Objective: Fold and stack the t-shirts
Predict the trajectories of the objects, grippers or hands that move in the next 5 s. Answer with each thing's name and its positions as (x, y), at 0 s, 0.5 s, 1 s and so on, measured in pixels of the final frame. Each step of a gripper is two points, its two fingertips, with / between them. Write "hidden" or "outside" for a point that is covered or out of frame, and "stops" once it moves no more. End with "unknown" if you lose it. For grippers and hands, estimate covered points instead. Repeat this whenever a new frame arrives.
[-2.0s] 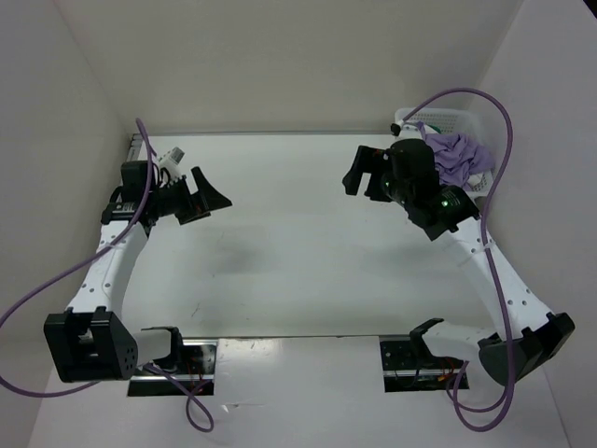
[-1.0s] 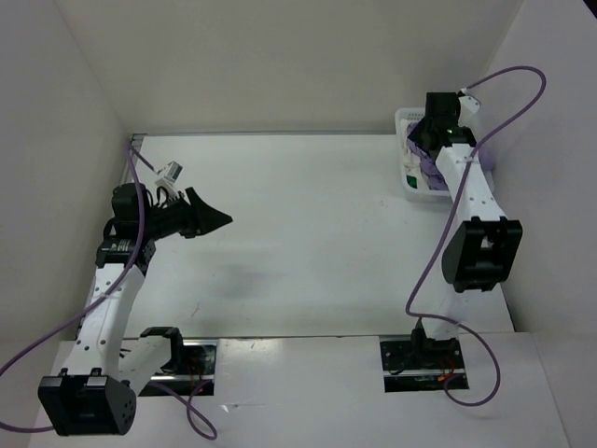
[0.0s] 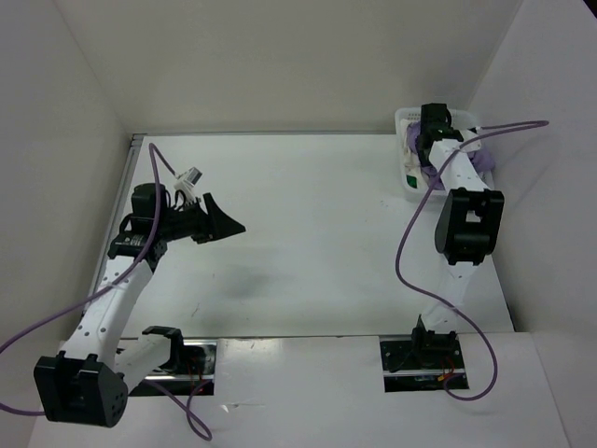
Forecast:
purple t-shirt: (452, 157) (452, 157) (452, 157) (452, 157) (452, 157) (452, 157) (452, 157) (452, 157) (452, 153) (446, 133) (373, 187)
robot's left gripper: (234, 230)/(245, 228) (237, 232)/(247, 229) (237, 234)/(247, 231) (237, 235)/(247, 232) (244, 241)/(254, 238) (250, 249)/(260, 246) (251, 250)/(261, 247) (251, 251)/(262, 247) (252, 251)/(262, 247) (251, 228)/(260, 223) (229, 199)/(238, 191)
robot's right gripper: (425, 149)/(428, 160) (439, 153)/(443, 162) (434, 147)/(439, 157) (428, 144)/(431, 152) (415, 152)/(415, 159) (419, 161)/(418, 170) (423, 141)/(421, 152) (427, 146)/(425, 156) (427, 141)/(427, 141) (427, 48)/(427, 48) outside

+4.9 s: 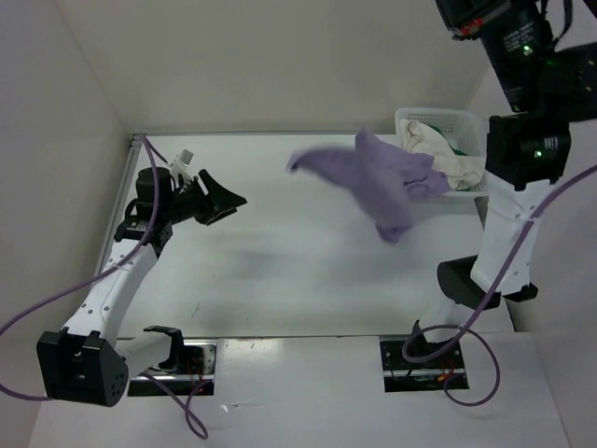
purple t-shirt: (378, 177) (356, 223) (347, 243) (347, 243) (349, 240) (334, 188) (300, 180) (288, 198) (287, 204) stops
robot's left gripper: (236, 207)/(245, 199) (246, 216)/(259, 209) (252, 270)/(271, 266) (264, 279)/(273, 277) (270, 273)/(270, 273) (238, 183)/(238, 183) (180, 97)/(180, 97) (189, 155)/(198, 147) (278, 219)/(291, 218) (290, 242)/(304, 243) (289, 244)/(299, 246)
robot's right gripper: outside (346, 158)/(346, 158) (379, 229)/(395, 241) (381, 228)/(394, 241) (382, 227)/(382, 227) (397, 120)/(397, 120) (377, 92)/(377, 92) (331, 147)/(334, 149) (349, 195)/(349, 195) (356, 216)/(357, 217) (356, 220)/(358, 221)

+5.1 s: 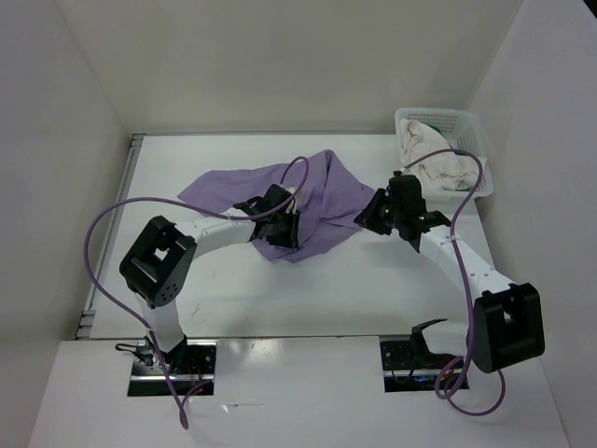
purple t-shirt: (287, 204) (287, 204) (287, 204) (287, 204) (287, 203) (299, 197) (323, 186) (292, 207) (274, 123) (278, 116) (282, 189)
robot's left gripper: (291, 245)/(297, 246) (289, 234)/(289, 234) (260, 207)/(260, 207) (258, 210)/(258, 210) (258, 210)/(258, 210) (196, 131)/(196, 131) (125, 53)/(125, 53) (175, 110)/(175, 110) (129, 48)/(129, 48) (161, 142)/(161, 142) (183, 223)/(183, 223)
robot's right gripper: (356, 220)/(358, 222) (355, 220)/(362, 224) (355, 222)/(363, 226) (358, 225)/(361, 227) (359, 217)/(359, 217) (389, 116)/(389, 116) (505, 27)/(505, 27) (380, 65)/(380, 65) outside (374, 133)/(374, 133) (375, 234)/(375, 234)

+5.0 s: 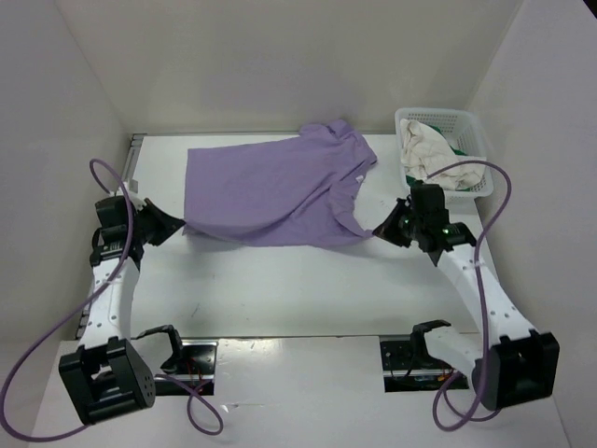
purple t-shirt: (282, 189) (283, 200) (280, 203) (275, 203) (281, 130) (339, 147) (318, 119) (289, 84) (276, 161) (277, 178) (278, 194)
robot's left gripper: (183, 221)/(183, 221) (168, 225)/(168, 225) (169, 226)/(169, 226) (178, 225)/(178, 225) (130, 90)/(130, 90) (111, 64)/(111, 64) (155, 117)/(155, 117) (114, 56)/(114, 56) (161, 165)/(161, 165) (167, 213)/(167, 213) (169, 225)/(169, 225)
robot's right gripper: (374, 232)/(374, 232) (389, 254)/(389, 254) (383, 255)/(383, 255) (362, 209)/(362, 209) (437, 59)/(437, 59) (537, 16)/(537, 16) (374, 63)/(374, 63) outside (377, 190)/(377, 190) (377, 236)/(377, 236) (376, 256)/(376, 256)

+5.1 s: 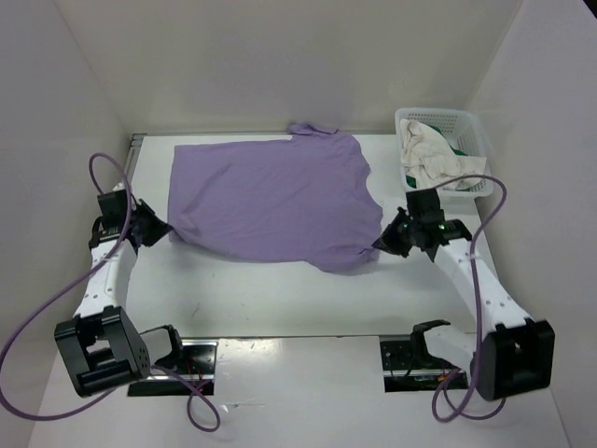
purple t-shirt: (278, 198) (277, 192) (278, 184) (278, 184) (278, 184) (278, 184) (278, 184) (278, 184) (278, 184) (280, 187) (286, 200)
robot's left gripper: (170, 227)/(170, 227) (172, 219)/(172, 219) (172, 204)/(172, 204) (172, 192)/(178, 186) (168, 213)/(172, 209) (172, 232)/(176, 226) (168, 239)/(172, 230) (173, 235)/(173, 235) (170, 233)/(170, 233) (164, 238)/(164, 238) (157, 261)/(162, 253)
robot's right gripper: (374, 245)/(374, 245) (367, 189)/(367, 189) (362, 164)/(362, 164) (361, 163)/(361, 164) (367, 169)/(367, 169) (368, 214)/(369, 215) (365, 211)/(369, 214) (372, 220)/(380, 227) (376, 225)/(380, 229) (387, 233)/(387, 233) (392, 253)/(394, 255)

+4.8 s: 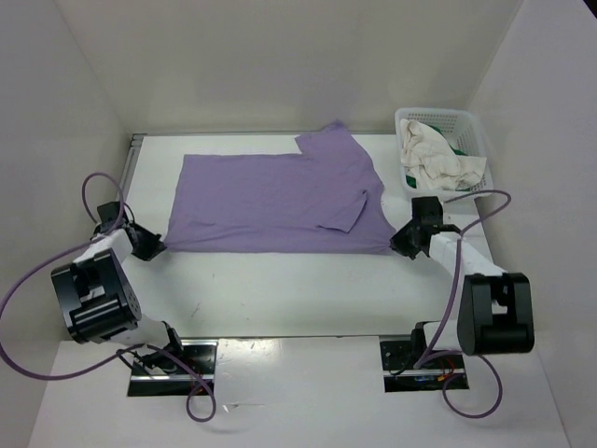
purple t-shirt: (285, 198) (287, 203) (287, 203) (287, 203) (287, 203) (287, 203) (287, 203) (287, 204) (287, 212) (287, 223) (286, 226)
robot's left gripper: (163, 248)/(163, 248) (151, 270)/(166, 244) (195, 226)/(195, 226) (207, 234)/(209, 232) (205, 237)/(208, 235) (204, 236)/(207, 234) (228, 231)/(228, 231) (239, 248)/(239, 247) (231, 270)/(233, 269) (233, 265)/(234, 264) (199, 178)/(203, 174)
robot's right gripper: (393, 247)/(393, 247) (390, 245)/(397, 255) (355, 235)/(355, 235) (344, 233)/(350, 237) (342, 230)/(345, 232) (325, 194)/(332, 199) (317, 225)/(317, 225) (311, 243)/(311, 243) (311, 256)/(311, 256) (317, 276)/(319, 277) (318, 214)/(318, 214)

